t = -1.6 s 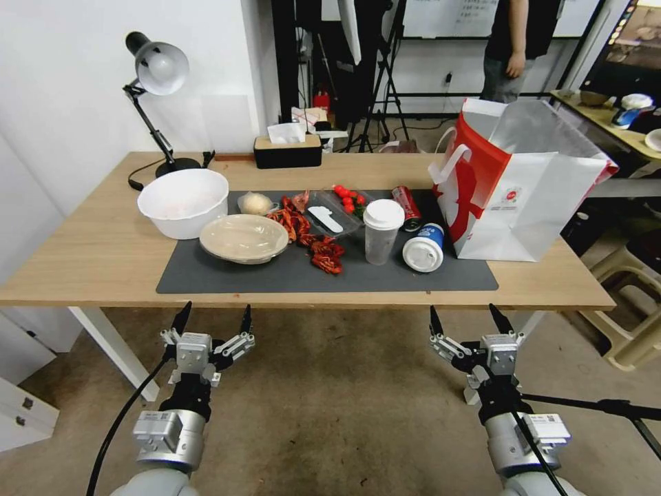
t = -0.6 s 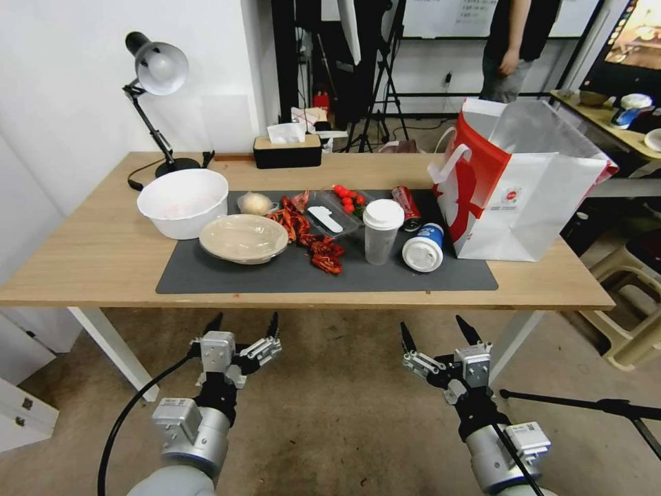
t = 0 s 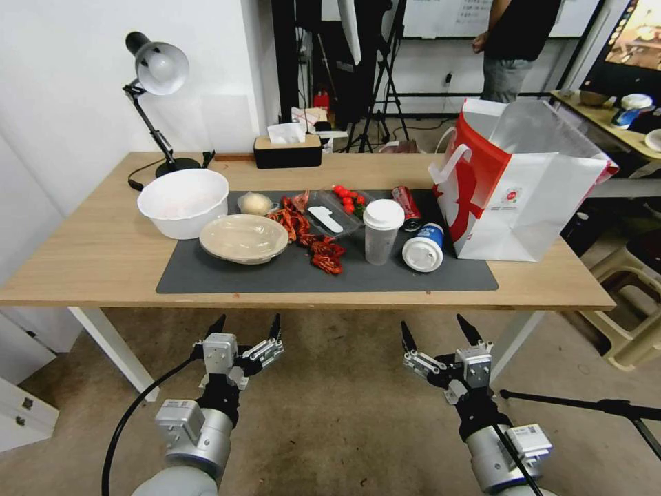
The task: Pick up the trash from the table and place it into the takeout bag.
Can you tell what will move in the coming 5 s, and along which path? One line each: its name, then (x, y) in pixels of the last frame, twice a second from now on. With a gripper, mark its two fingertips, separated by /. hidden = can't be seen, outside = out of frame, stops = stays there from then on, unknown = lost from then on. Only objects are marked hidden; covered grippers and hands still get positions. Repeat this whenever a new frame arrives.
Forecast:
robot's right gripper: (456, 317)/(403, 324) (456, 317)/(403, 324) (472, 277)/(421, 281) (471, 247)/(423, 246) (466, 247)/(420, 242) (457, 244)/(412, 239) (453, 246)/(409, 240) (445, 253)/(404, 245) (443, 257)/(402, 248) (437, 256)/(404, 248) (435, 255)/(408, 248)

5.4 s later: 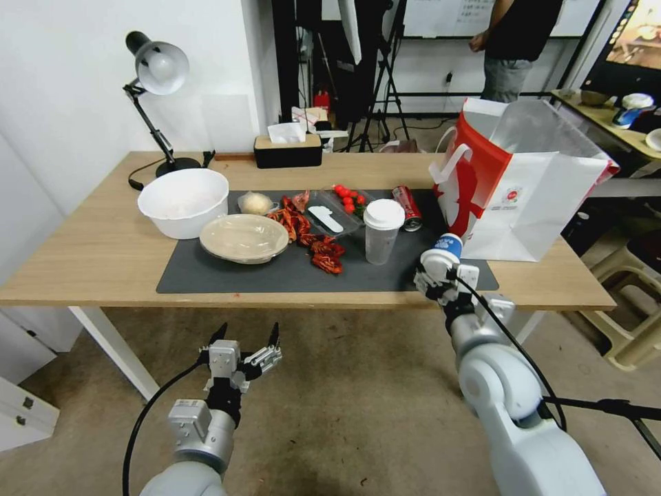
blue paper cup with white lid: (442, 256) (471, 220) (518, 148) (536, 112) (529, 117) hidden hidden hidden hidden hidden hidden
robot's right gripper: (438, 254)/(410, 248) (458, 251)/(424, 249) (527, 149)/(489, 145) (553, 105)/(521, 94) (546, 124)/(501, 110) (547, 125)/(500, 111) (554, 102)/(499, 97) (523, 194)/(464, 202) (496, 263)/(443, 267) (469, 302)/(421, 307) (459, 296)/(412, 305)

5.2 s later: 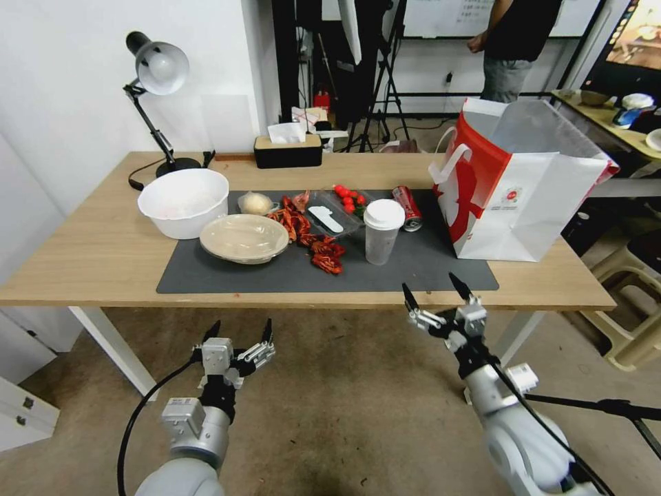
clear plastic cup with white lid: (382, 230) (382, 230) (382, 230) (382, 230) (383, 230) (398, 214) (434, 164) (498, 100) (542, 88) (547, 109) (535, 122)
robot's right gripper: (449, 276)/(404, 287) (419, 233)/(379, 245) (404, 237)/(366, 248) (396, 240)/(360, 250) (386, 239)/(365, 246) (388, 232)/(379, 234) (424, 181)/(421, 181) (486, 111)/(482, 111) (543, 110)/(539, 110) (541, 124)/(538, 124) (548, 139)/(517, 134)

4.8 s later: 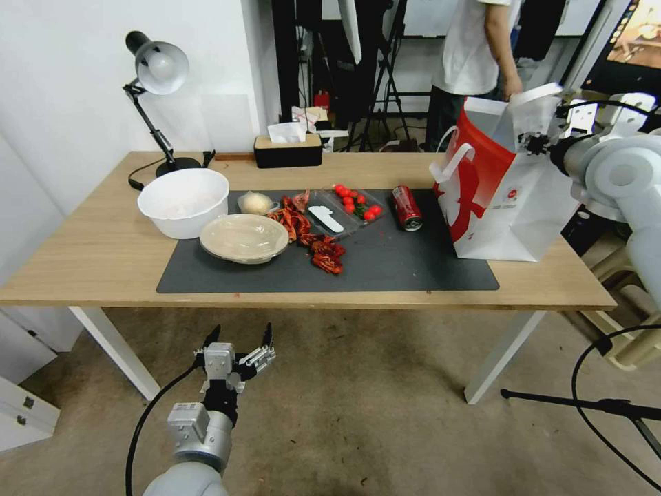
robot's right gripper: (544, 135)/(523, 132) (558, 143)/(511, 135) (566, 120)/(512, 113) (546, 121)/(488, 122) (500, 206)/(446, 207) (487, 256)/(436, 258) (476, 280)/(427, 282) (467, 294)/(419, 295) (460, 265)/(414, 270) (440, 216)/(397, 222) (434, 206)/(394, 208)

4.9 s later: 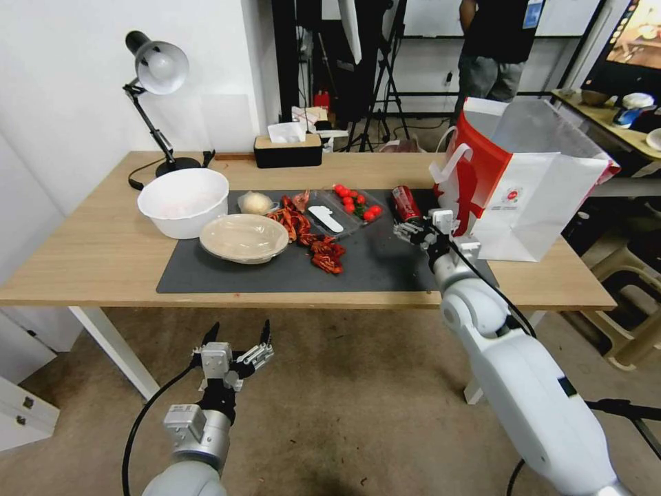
red soda can: (407, 208) (407, 208) (407, 208) (407, 208) (407, 208) (410, 205) (403, 183) (440, 131) hidden hidden hidden
robot's right gripper: (437, 208)/(396, 211) (436, 203)/(396, 204) (434, 211)/(395, 213) (431, 211)/(394, 212) (427, 213)/(396, 212) (420, 215)/(403, 215) (423, 208)/(406, 209) (444, 152)/(423, 155) (547, 92)/(521, 91) (553, 123)/(522, 119) (560, 130)/(505, 125)

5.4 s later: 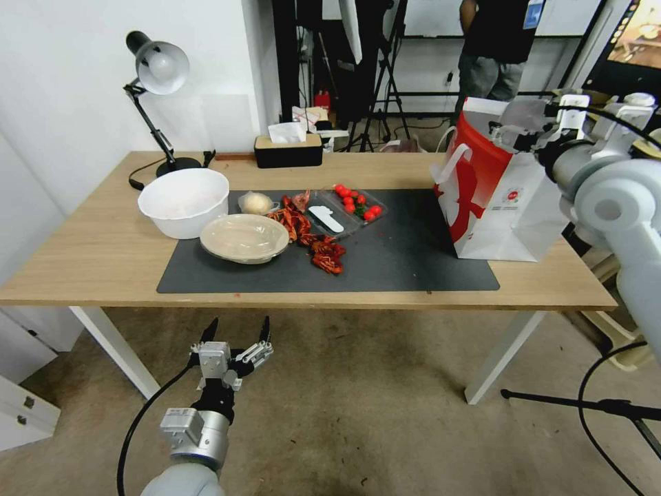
robot's left gripper: (219, 320)/(268, 319) (218, 320)/(267, 318) (219, 319)/(268, 318) (220, 316)/(269, 315) (222, 317)/(270, 316) (206, 291)/(248, 276) (213, 267)/(242, 241) (232, 266)/(255, 237) (233, 261)/(251, 236) (238, 252)/(245, 243) (240, 252)/(240, 252)
robot's right gripper: (555, 128)/(500, 123) (544, 121)/(487, 122) (537, 184)/(477, 187) (504, 265)/(451, 267) (483, 317)/(433, 319) (479, 319)/(429, 322) (473, 313)/(424, 316) (479, 310)/(429, 314) stops

